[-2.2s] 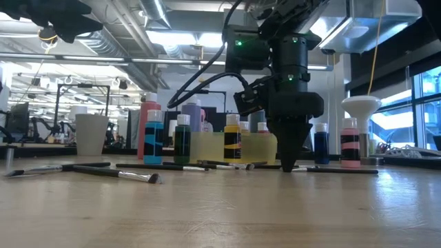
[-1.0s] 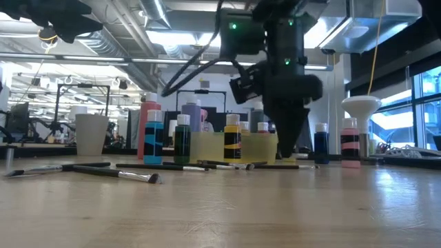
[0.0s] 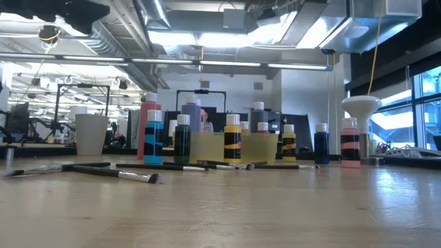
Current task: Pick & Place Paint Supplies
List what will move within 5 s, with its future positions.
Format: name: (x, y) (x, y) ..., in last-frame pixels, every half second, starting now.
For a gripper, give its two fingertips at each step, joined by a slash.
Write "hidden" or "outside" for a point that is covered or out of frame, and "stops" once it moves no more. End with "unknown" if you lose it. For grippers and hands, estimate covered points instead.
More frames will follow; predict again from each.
black-handled paintbrush: hidden (130, 6) (128, 6) (129, 6) (131, 10) (131, 14) (131, 23) (121, 33) (89, 22) (94, 30) (99, 38)
robot's left gripper: (110, 10)/outside (131, 7)/(111, 1) outside outside outside outside (148, 21)/(147, 21) (129, 37)/(129, 37) (91, 28)/(92, 28) (98, 15)/(98, 15) (115, 35)/(116, 35)

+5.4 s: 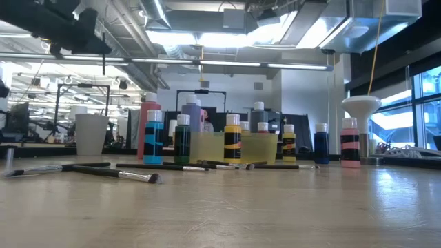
black-handled paintbrush: (103, 44) (94, 59) (91, 75) (92, 86) (93, 94) (96, 100) hidden hidden hidden hidden hidden
robot's left gripper: (111, 53)/(111, 53) (103, 70)/(104, 70) (97, 84)/(98, 84) (96, 93)/(97, 93) (94, 99)/(96, 99) (99, 104)/(101, 104) (99, 105)/(105, 105) (103, 94)/(112, 94) (121, 60)/(126, 56) (126, 18)/(121, 7) outside

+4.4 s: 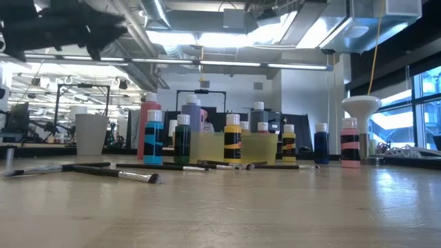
robot's left gripper: (128, 29)/(126, 19) outside outside outside outside (128, 1)/outside (128, 5)/outside (128, 8)/outside (128, 10)/outside stops
robot's right gripper: outside outside (239, 6)/(247, 9) (307, 24)/(314, 28) (295, 48)/(308, 52) (314, 41)/(328, 54) (382, 66)/(406, 71) (349, 83)/(370, 90) (347, 106)/(372, 105) (341, 124)/(365, 122) (339, 127)/(362, 125)

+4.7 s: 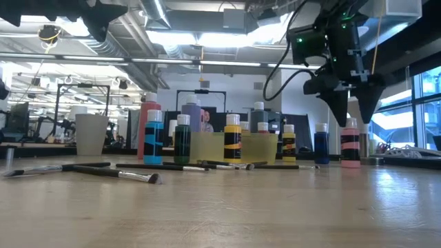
small pink paint bottle: (350, 143) (350, 143) (350, 143) (350, 143) (351, 143) (346, 135) (335, 113) (291, 89) (268, 93) (266, 114) (265, 125)
robot's left gripper: (128, 11)/outside (128, 11)/outside (128, 11)/outside (128, 11)/outside (127, 13)/outside (127, 13)/outside (127, 13)/outside (127, 14)/outside (127, 16)/outside (126, 20)/(117, 4) (125, 23)/(116, 7)
robot's right gripper: (342, 127)/(365, 124) (336, 127)/(359, 125) (345, 138)/(365, 135) (338, 138)/(358, 136) (340, 137)/(356, 136) (344, 137)/(353, 136) (336, 112)/(346, 112) (281, 73)/(290, 77) (267, 89)/(276, 91) (261, 108)/(270, 108) (259, 119)/(269, 120)

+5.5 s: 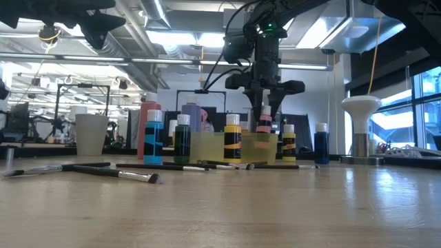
small pink paint bottle: (264, 127) (264, 133) (263, 140) stops
robot's left gripper: (125, 23)/(116, 7) (125, 23)/(116, 7) (125, 23)/(116, 8) (125, 24)/(116, 8) (125, 24)/(116, 8) (125, 25)/(115, 10) (125, 35)/(118, 21) stops
robot's right gripper: (258, 120)/(268, 121) (259, 131)/(269, 131) (255, 133)/(270, 133) (251, 133)/(270, 133) (253, 132)/(273, 133) (252, 114)/(272, 118) (288, 85)/(308, 87) (284, 79)/(298, 84) (308, 91)/(306, 86) (315, 132)/(307, 128) (307, 141)/(299, 138)

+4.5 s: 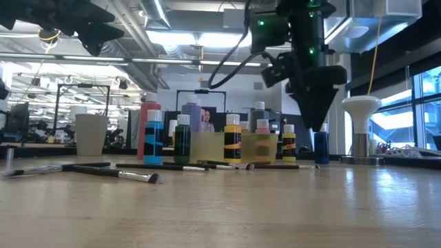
robot's right gripper: (315, 132)/(307, 128) (307, 141)/(299, 138) (310, 141)/(300, 138) (314, 144)/(303, 142) (323, 164)/(309, 161) (327, 173)/(313, 170) (324, 172)/(313, 171) (322, 173)/(313, 170) (321, 172)/(313, 170) (317, 172)/(312, 170) (316, 171)/(313, 170)

